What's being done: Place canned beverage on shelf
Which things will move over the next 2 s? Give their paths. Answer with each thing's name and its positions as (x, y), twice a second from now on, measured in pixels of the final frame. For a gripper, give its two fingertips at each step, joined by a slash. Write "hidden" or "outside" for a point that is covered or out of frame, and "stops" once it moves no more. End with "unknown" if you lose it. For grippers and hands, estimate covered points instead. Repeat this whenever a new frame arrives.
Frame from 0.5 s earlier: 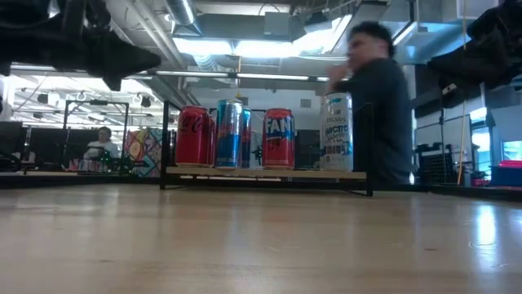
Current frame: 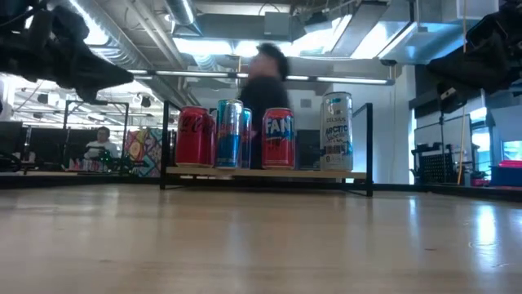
robot's left gripper: (133, 76)/(132, 75) (130, 66)/(129, 65) (121, 63)/(119, 61) stops

